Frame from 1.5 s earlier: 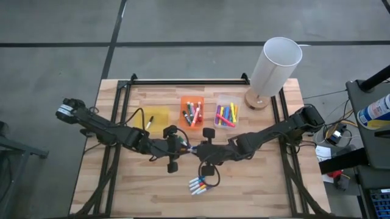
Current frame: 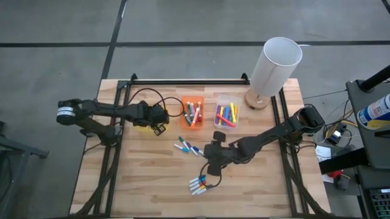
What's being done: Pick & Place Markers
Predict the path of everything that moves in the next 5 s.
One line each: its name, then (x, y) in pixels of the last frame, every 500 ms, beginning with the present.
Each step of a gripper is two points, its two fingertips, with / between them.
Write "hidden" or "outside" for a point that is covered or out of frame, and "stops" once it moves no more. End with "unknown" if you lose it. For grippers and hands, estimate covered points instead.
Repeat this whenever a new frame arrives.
blue-capped marker: (199, 151) (199, 151) (199, 151) (199, 151) (198, 151) (197, 151) (189, 155) (185, 152) (182, 148) (180, 146) (179, 147)
robot's left gripper: (154, 116)/(156, 117) (154, 114)/(158, 119) (171, 118)/(175, 124) (182, 137)/(183, 144) (180, 141)/(181, 149) (180, 141)/(181, 148) (180, 141)/(180, 149) (180, 142)/(180, 150) (180, 142)/(180, 150) (180, 141)/(180, 148) (180, 144)/(180, 146)
robot's right gripper: (204, 155)/(205, 149) (204, 156)/(205, 149) (204, 156)/(206, 151) (204, 157)/(205, 153) (203, 154)/(203, 152) (202, 154)/(202, 153) (195, 157)/(195, 156) (187, 152)/(187, 151) (183, 148)/(184, 147) (184, 145)/(184, 145) (183, 146)/(184, 143)

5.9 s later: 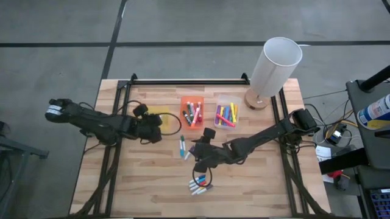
purple-capped marker: (205, 190) (205, 190) (205, 190) (205, 190) (205, 190) (204, 189) (202, 189) (198, 175) (194, 162) (189, 151) (186, 147)
yellow-capped marker: (199, 190) (199, 190) (199, 190) (199, 190) (199, 190) (199, 189) (197, 181) stops
blue-capped marker: (197, 179) (197, 179) (197, 179) (197, 179) (197, 179) (197, 178) (194, 171) stops
light-blue-capped marker: (197, 182) (197, 182) (197, 182) (197, 182) (197, 182) (197, 182) (194, 174) stops
red-capped marker: (198, 186) (198, 186) (198, 186) (198, 186) (198, 186) (198, 185) (195, 178) stops
robot's left gripper: (157, 117)/(158, 119) (148, 113)/(150, 115) (150, 115)/(154, 119) (179, 128)/(181, 133) (185, 145)/(184, 152) (184, 146)/(184, 152) (184, 146)/(184, 152) (185, 146)/(184, 152) (188, 146)/(188, 152) stops
robot's right gripper: (190, 150)/(192, 141) (190, 150)/(192, 142) (191, 156)/(193, 147) (202, 172)/(201, 164) (206, 183)/(205, 176) (211, 192)/(209, 185) (208, 188)/(207, 186) (205, 181)/(205, 181) (198, 157)/(198, 157) (193, 151)/(193, 151) (192, 149)/(192, 148)

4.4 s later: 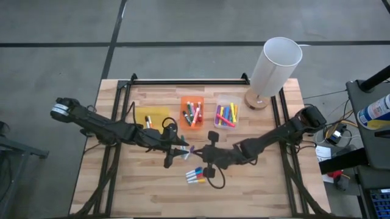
purple-capped marker: (190, 151) (186, 147) (185, 147) (182, 144) (169, 132) hidden hidden hidden hidden (158, 122) (158, 122)
robot's left gripper: (189, 145)/(189, 151) (188, 145)/(188, 151) (188, 146)/(188, 149) (188, 146)/(188, 148) (168, 125)/(169, 126) (155, 115)/(157, 116) (152, 113)/(155, 116) (160, 114)/(164, 118) (184, 131)/(185, 137) (184, 136)/(185, 143) (183, 139)/(183, 146)
robot's right gripper: (194, 152)/(194, 152) (193, 149)/(193, 148) (192, 148)/(192, 148) (192, 150)/(193, 146) (196, 154)/(198, 146) (196, 154)/(198, 146) (197, 154)/(198, 146) (199, 158)/(200, 150) (204, 177)/(204, 171) (202, 185)/(202, 179) (201, 184)/(201, 180)

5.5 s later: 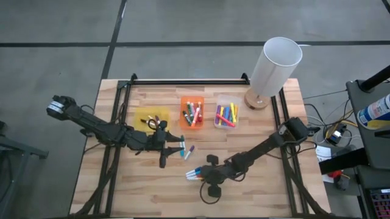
yellow-capped marker: (197, 179) (194, 157) (191, 146) (189, 144) (187, 143) (186, 142) (173, 127) (160, 114) hidden hidden hidden
robot's left gripper: (183, 140)/(184, 147) (183, 141)/(184, 148) (183, 141)/(184, 148) (185, 140)/(185, 147) (187, 140)/(187, 146) (187, 142)/(187, 144) (174, 121)/(175, 122) (157, 108)/(158, 109) (156, 113)/(157, 113) (155, 112)/(158, 114) (164, 111)/(168, 113)
robot's right gripper: (202, 179)/(202, 178) (200, 157)/(200, 156) (197, 146)/(197, 146) (194, 146)/(194, 145) (194, 145)/(194, 144) (193, 145)/(193, 142) (196, 149)/(197, 140) (197, 149)/(198, 140) (197, 149)/(198, 140) (197, 149)/(198, 140) (197, 158)/(198, 149)

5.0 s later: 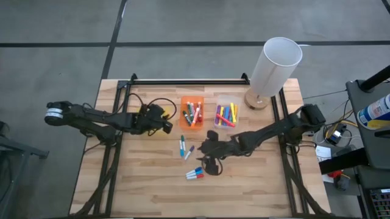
blue-capped marker: (194, 171) (194, 171) (194, 169) (193, 167) (190, 162) (185, 156) (182, 152) (180, 148) (179, 146) (177, 139) (168, 123)
robot's left gripper: (164, 111)/(168, 113) (176, 119)/(179, 123) (178, 127)/(180, 132) (178, 127)/(180, 132) (179, 129)/(180, 135) (181, 142)/(181, 148) (181, 144)/(181, 151) (181, 145)/(181, 151) (181, 146)/(181, 148) (181, 144)/(181, 145) (167, 117)/(168, 118)
robot's right gripper: (197, 158)/(198, 149) (198, 169)/(198, 161) (199, 171)/(199, 164) (199, 168)/(199, 166) (195, 165)/(195, 164) (193, 159)/(193, 157) (189, 152)/(189, 150) (187, 148)/(187, 147) (187, 147)/(187, 145) (186, 148)/(186, 142) (189, 152)/(189, 143)

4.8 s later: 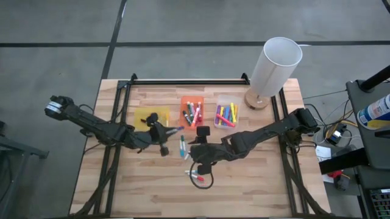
blue-capped marker: (175, 130) (158, 113) (156, 114) hidden hidden (162, 120) stops
robot's left gripper: (176, 129)/(177, 130) (159, 110)/(160, 111) (155, 110)/(156, 111) (156, 110)/(160, 112) (170, 114)/(174, 118) (181, 126)/(182, 131) (179, 137)/(178, 144) (177, 139)/(176, 146) (177, 139)/(176, 146) (177, 143)/(176, 149) (177, 143)/(176, 149)
robot's right gripper: (189, 151)/(189, 143) (191, 152)/(191, 144) (191, 152)/(191, 144) (191, 152)/(192, 144) (195, 157)/(196, 150) (197, 172)/(197, 165) (196, 180)/(196, 175) (198, 183)/(199, 178) (200, 177)/(200, 177) (193, 169)/(193, 169) (196, 172)/(196, 168)

